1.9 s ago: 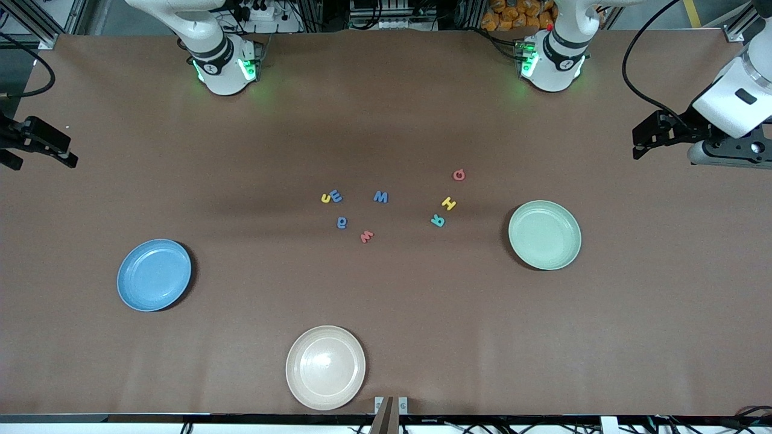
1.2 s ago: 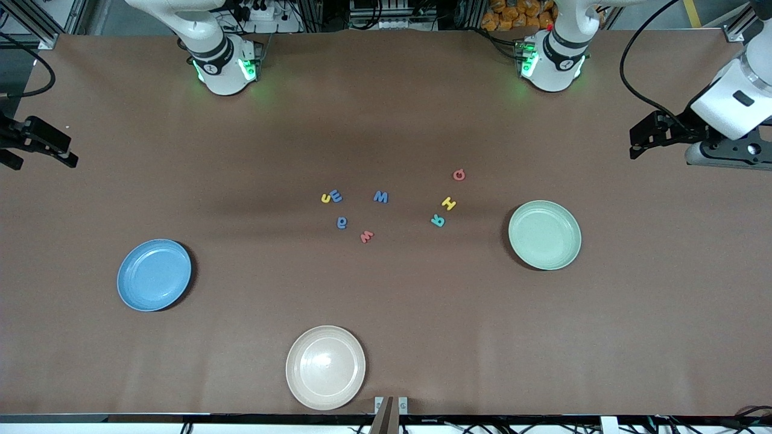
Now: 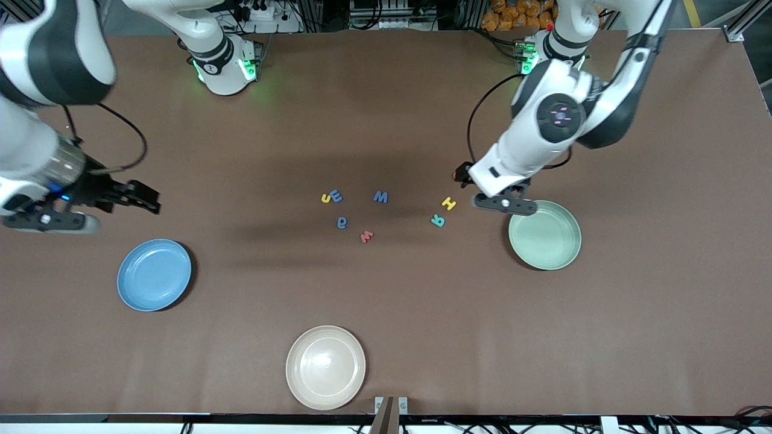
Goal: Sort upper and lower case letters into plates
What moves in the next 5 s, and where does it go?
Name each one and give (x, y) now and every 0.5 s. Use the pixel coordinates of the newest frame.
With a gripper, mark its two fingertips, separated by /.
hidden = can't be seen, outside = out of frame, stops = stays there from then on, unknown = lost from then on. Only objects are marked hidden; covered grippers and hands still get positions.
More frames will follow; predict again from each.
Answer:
robot's left gripper: (461, 186)/(498, 192) (419, 198)/(446, 215) (439, 211)/(462, 233) (430, 201)/(453, 222) (433, 198)/(455, 218) (436, 200)/(453, 215) (439, 203)/(448, 211) (441, 205)/(450, 213) (449, 207)/(458, 214) (472, 218)/(480, 226) (512, 232)/(520, 240)
robot's right gripper: (118, 210)/(160, 211) (211, 237)/(248, 241) (267, 239)/(300, 245) (299, 228)/(331, 234) (323, 220)/(354, 225) (327, 220)/(357, 225) (325, 219)/(355, 224) (325, 219)/(355, 224) (333, 223)/(350, 225) (335, 227)/(344, 228) (288, 247)/(297, 249)

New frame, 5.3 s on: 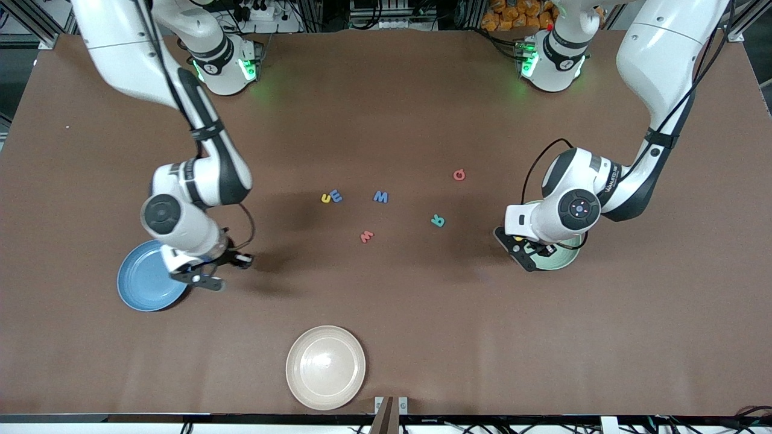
robot's left gripper: (514, 229)/(528, 245) (467, 218)/(493, 240) (416, 225)/(444, 240) (406, 225)/(434, 239) (426, 229)/(454, 241) (425, 228)/(454, 239) (426, 226)/(451, 234) (427, 225)/(444, 229) (425, 221)/(441, 225) (427, 221)/(439, 224) (449, 229)/(461, 233)
robot's right gripper: (238, 263)/(246, 265) (157, 268)/(166, 270) (137, 262)/(163, 265) (158, 258)/(190, 259) (212, 251)/(244, 256) (250, 240)/(281, 247) (251, 233)/(281, 243) (282, 209)/(308, 227) (289, 207)/(311, 228) (296, 197)/(317, 219) (306, 192)/(330, 210)

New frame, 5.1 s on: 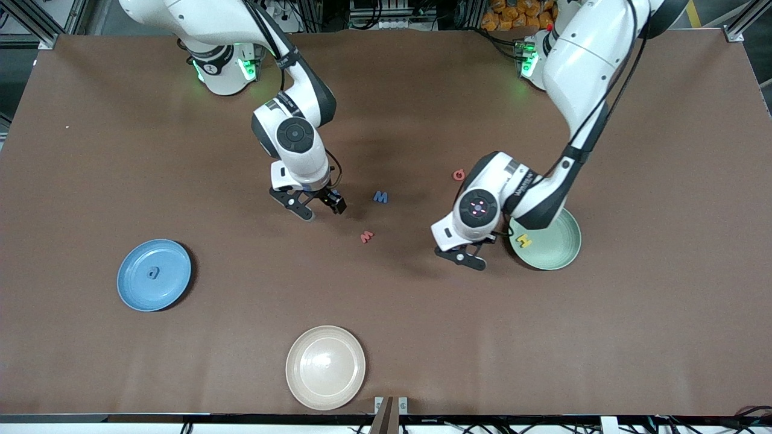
robot's left gripper: (460, 233)/(472, 237) (507, 238)/(519, 245) (524, 234)/(545, 244) (475, 221)/(507, 228) (445, 203)/(476, 206) (445, 187)/(475, 187) (438, 180)/(467, 179) (438, 178)/(467, 178) (444, 180)/(461, 179) stops
robot's right gripper: (310, 193)/(335, 210) (314, 198)/(344, 204) (314, 207)/(344, 196) (322, 208)/(348, 191) (325, 209)/(350, 192) (325, 208)/(349, 192) (325, 208)/(349, 191) (326, 206)/(350, 189) (326, 206)/(349, 189) (333, 201)/(342, 195) (331, 203)/(339, 198)

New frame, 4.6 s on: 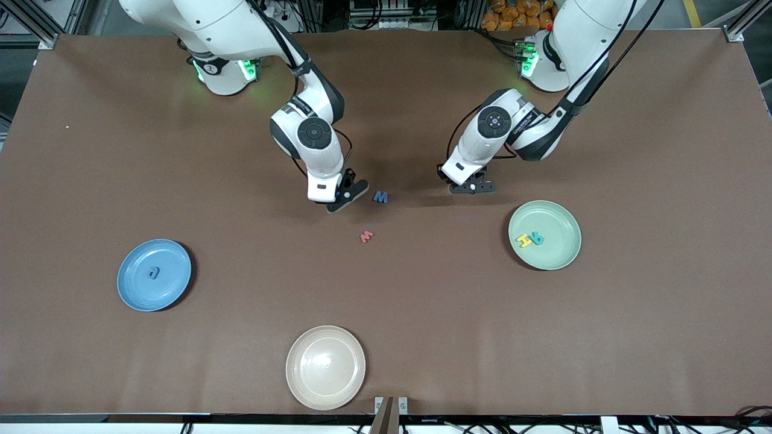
robot's left gripper: (447, 181)/(458, 180) (446, 182)/(456, 182) (446, 186)/(457, 185) (469, 204)/(480, 203) (534, 226)/(545, 228) (538, 225)/(563, 231) (480, 221)/(512, 223) (425, 209)/(457, 209) (399, 203)/(431, 201) (395, 203)/(427, 200) (383, 201)/(414, 196)
robot's right gripper: (334, 200)/(341, 195) (329, 207)/(336, 202) (291, 230)/(301, 227) (208, 260)/(219, 259) (159, 270)/(170, 269) (165, 272)/(193, 268) (234, 255)/(266, 245) (299, 218)/(329, 208) (312, 199)/(340, 189) stops

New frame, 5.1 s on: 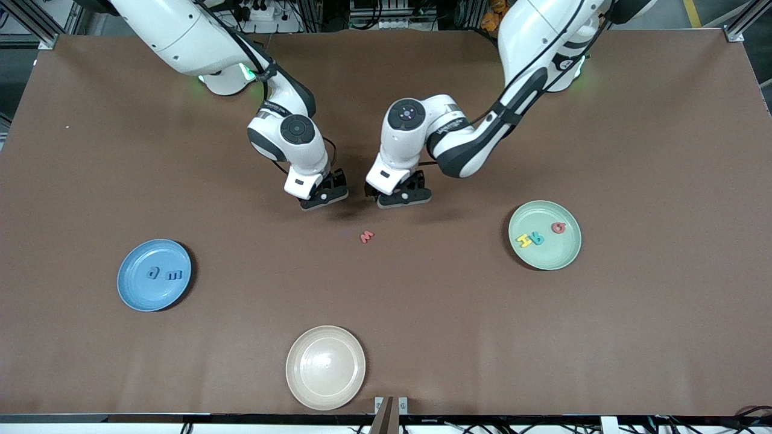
robot's left gripper: (376, 199)/(407, 194) (365, 198)/(395, 194) (366, 199)/(396, 195) (365, 196)/(395, 192) (363, 191)/(392, 189) (364, 192)/(390, 192) (367, 199)/(391, 198) (371, 200)/(386, 199) (372, 201)/(386, 201) (376, 208)/(391, 207) (382, 213)/(396, 211)
robot's right gripper: (312, 201)/(336, 192) (323, 199)/(331, 196) (311, 208)/(319, 206) (269, 237)/(278, 236) (188, 270)/(198, 270) (140, 271)/(154, 271) (138, 268)/(175, 266) (170, 266)/(205, 266) (180, 263)/(215, 266) (189, 261)/(223, 266) (205, 258)/(237, 265)

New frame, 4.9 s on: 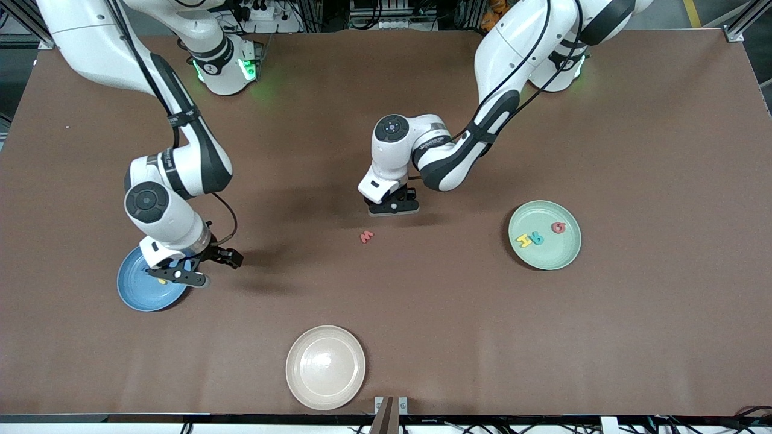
robot's left gripper: (381, 212)/(395, 211) (396, 218)/(410, 217) (446, 227)/(461, 227) (523, 216)/(538, 217) (516, 202)/(543, 205) (506, 205)/(539, 209) (501, 205)/(537, 210) (504, 203)/(541, 208) stops
robot's right gripper: (202, 258)/(234, 266) (218, 255)/(250, 265) (243, 252)/(273, 265) (294, 242)/(321, 258) (338, 232)/(361, 252) (356, 218)/(378, 238) (354, 224)/(377, 242) (351, 227)/(374, 244) (353, 227)/(375, 244) (361, 232)/(374, 242) (364, 236)/(371, 241)

